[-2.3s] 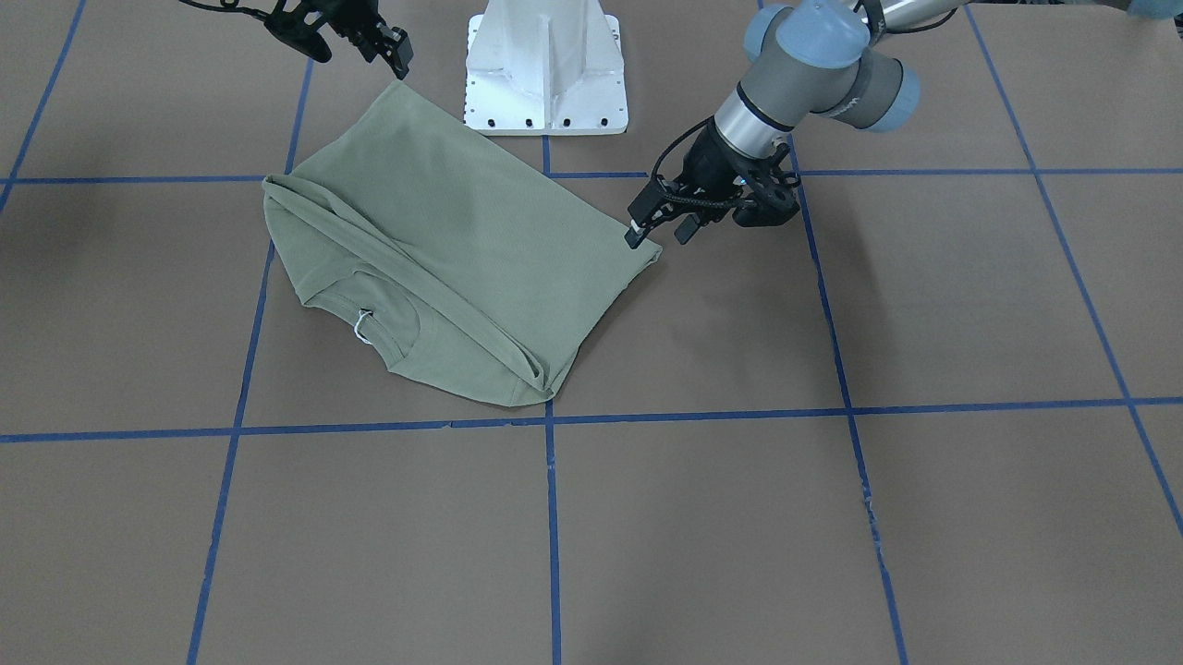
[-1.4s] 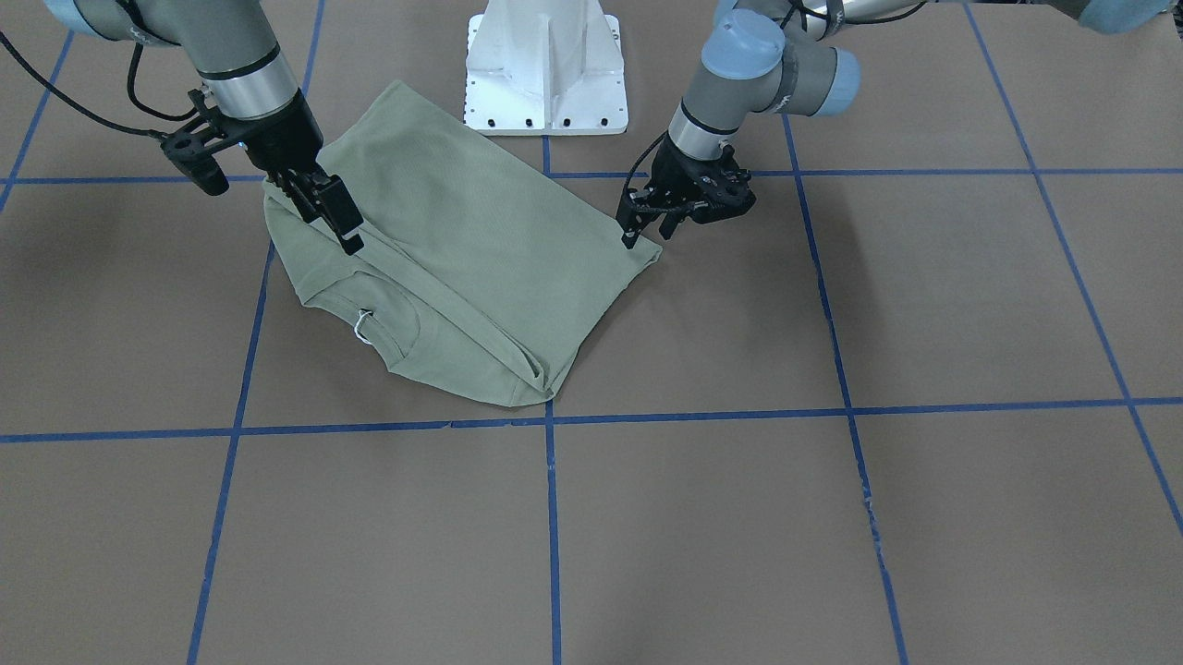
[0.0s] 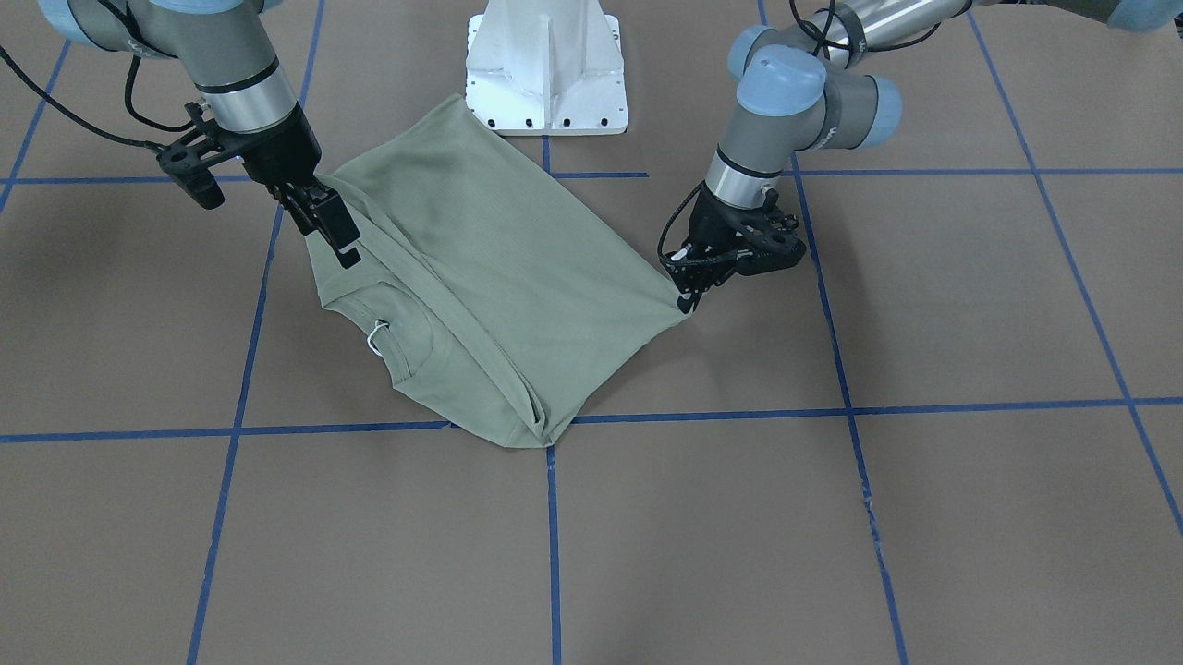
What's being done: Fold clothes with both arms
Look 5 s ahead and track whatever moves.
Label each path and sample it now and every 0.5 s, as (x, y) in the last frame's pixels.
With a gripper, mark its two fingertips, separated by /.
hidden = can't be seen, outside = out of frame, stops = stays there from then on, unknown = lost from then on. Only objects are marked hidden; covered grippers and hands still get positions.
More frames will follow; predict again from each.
olive green T-shirt: (488, 277) (519, 331) (549, 385) (564, 410) stops
robot's left gripper: (684, 309)/(683, 310) (702, 486)/(700, 486) (696, 564)/(686, 568) (706, 495)/(666, 506) (741, 421)/(705, 426) (748, 416)/(712, 420) (750, 416)/(715, 421) (749, 412)/(713, 416) (749, 394)/(713, 395) stops
robot's right gripper: (353, 266)/(314, 236) (373, 280)/(336, 256) (379, 283)/(342, 260) (440, 260)/(386, 244) (511, 249)/(450, 247) (515, 259)/(454, 263) (415, 262)/(352, 269) (385, 252)/(320, 259) (466, 274)/(402, 271) (486, 271)/(439, 249) (489, 259)/(450, 236)

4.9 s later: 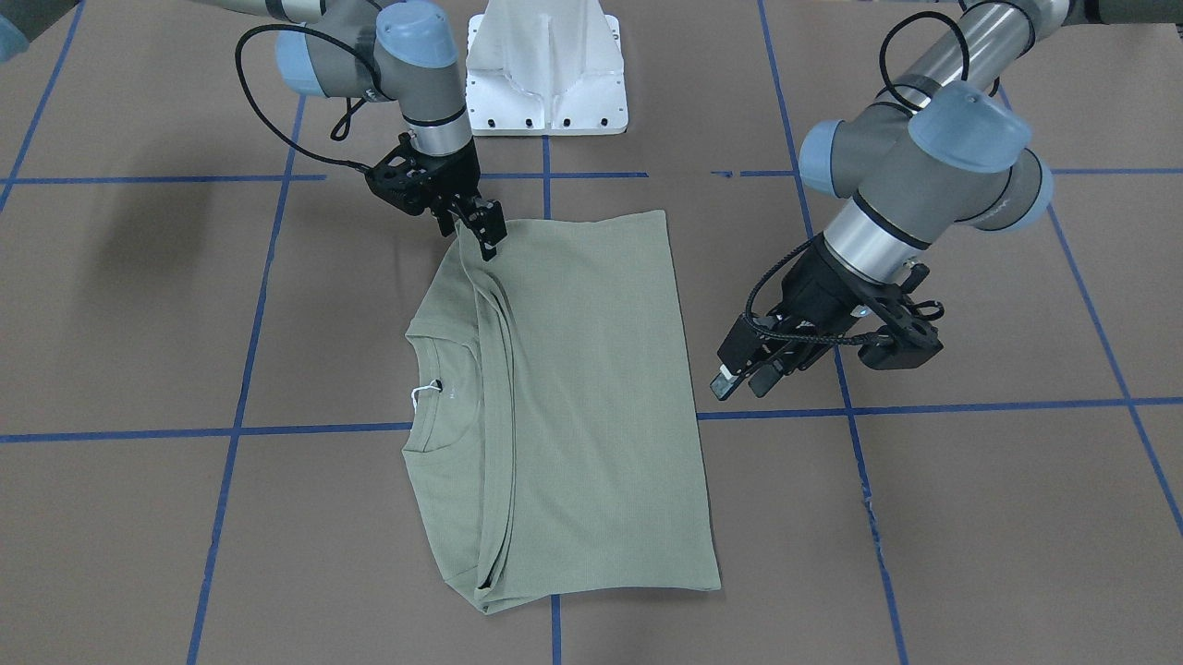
robot's left gripper: (752, 393)/(717, 395) (752, 392)/(717, 394) (750, 390)/(715, 392) (751, 389)/(715, 392) (752, 389)/(716, 392) (749, 385)/(714, 389) (709, 319)/(679, 323) (663, 221)/(635, 228) (650, 194)/(624, 202) (657, 204)/(631, 214) (652, 208)/(634, 215)
robot's right gripper: (489, 260)/(450, 237) (481, 259)/(449, 239) (479, 258)/(451, 241) (478, 253)/(457, 241) (463, 244)/(460, 242) (463, 238)/(460, 237) (457, 231)/(455, 230) stops

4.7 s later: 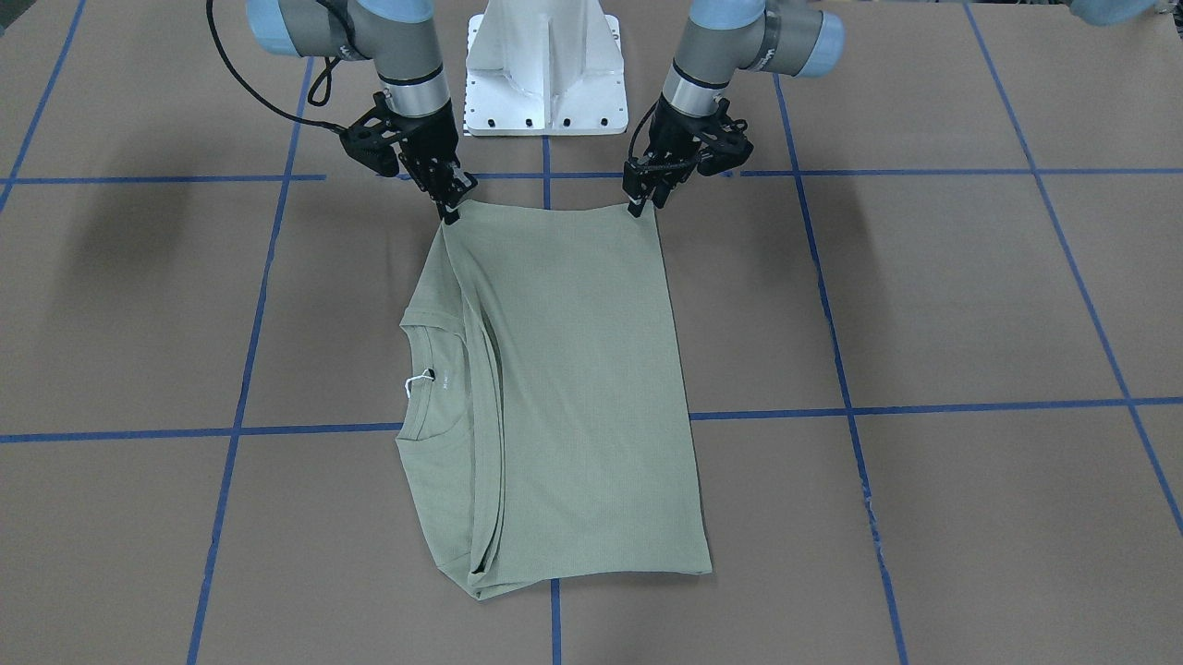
olive green T-shirt: (555, 397) (555, 397) (551, 371) (547, 342) (546, 335) (549, 359) (552, 382) stops
robot's left gripper: (657, 207)/(632, 215) (647, 210)/(638, 213) (641, 190)/(640, 190) (632, 104)/(631, 105) (648, 242)/(646, 242) (682, 359)/(680, 359) (693, 404)/(691, 405) (758, 467)/(726, 473) (843, 468)/(802, 465) (919, 456)/(875, 445) (966, 460)/(921, 448)
robot's right gripper: (452, 224)/(450, 222) (452, 223)/(450, 222) (451, 212)/(449, 210) (428, 156)/(426, 155) (423, 271)/(420, 269) (440, 383)/(438, 381) (458, 446)/(454, 443) (421, 510)/(371, 491) (256, 537)/(185, 522) (302, 463)/(263, 457) (462, 389)/(462, 389)

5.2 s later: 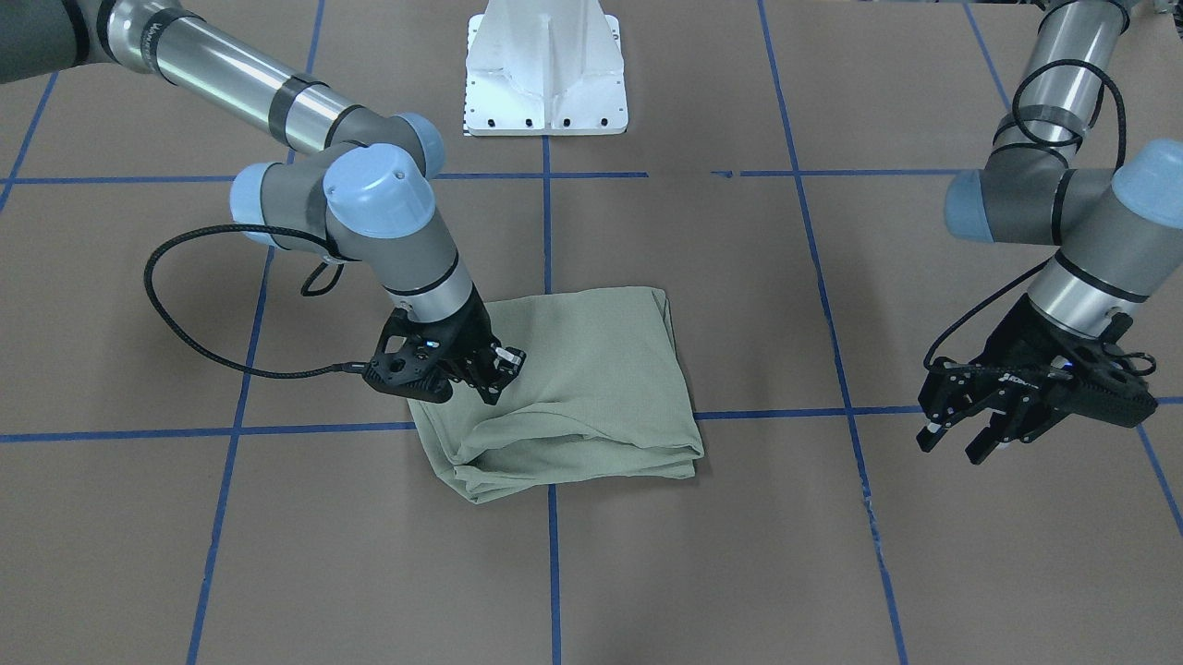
robot's left gripper: (968, 460)/(922, 447) (967, 458)/(921, 446) (968, 458)/(922, 447) (971, 458)/(926, 447) (1022, 433)/(981, 422) (1160, 413)/(1112, 399) outside/(1160, 329) outside/(1148, 264) outside/(1135, 261) outside/(1134, 266) outside/(1150, 268)
robot's right gripper: (492, 400)/(492, 400) (506, 432)/(506, 432) (466, 503)/(466, 503) (349, 579)/(349, 579) (144, 525)/(144, 525) outside outside outside outside outside outside

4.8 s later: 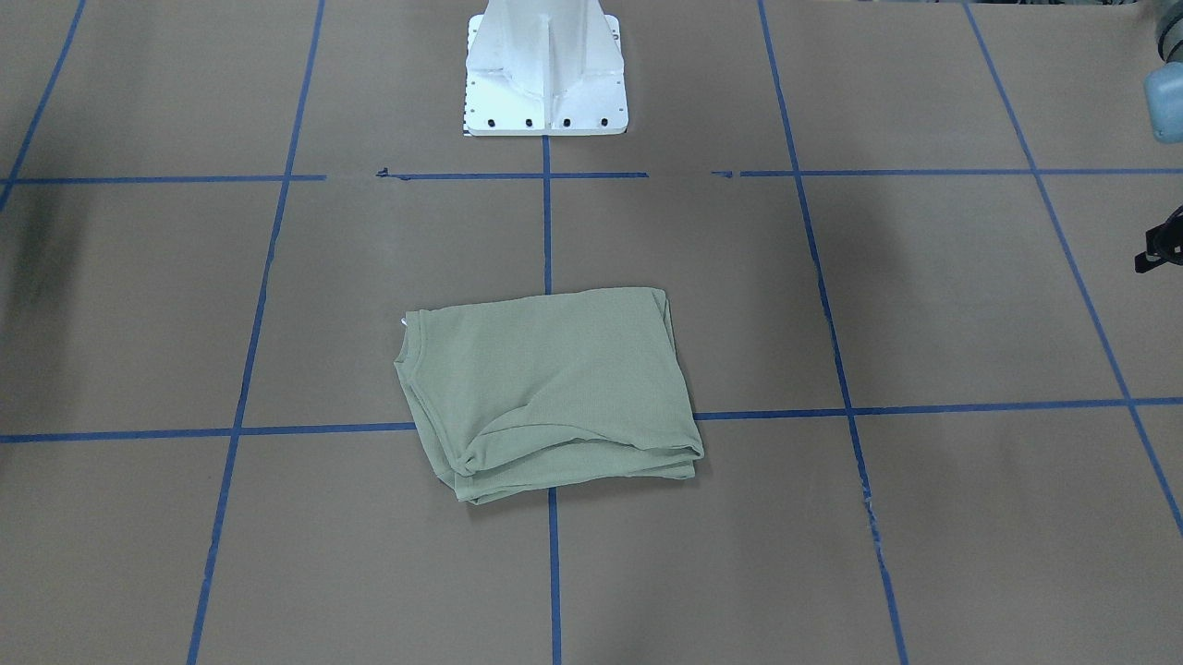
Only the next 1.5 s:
robot's left gripper: outside/(1139, 266) outside outside outside

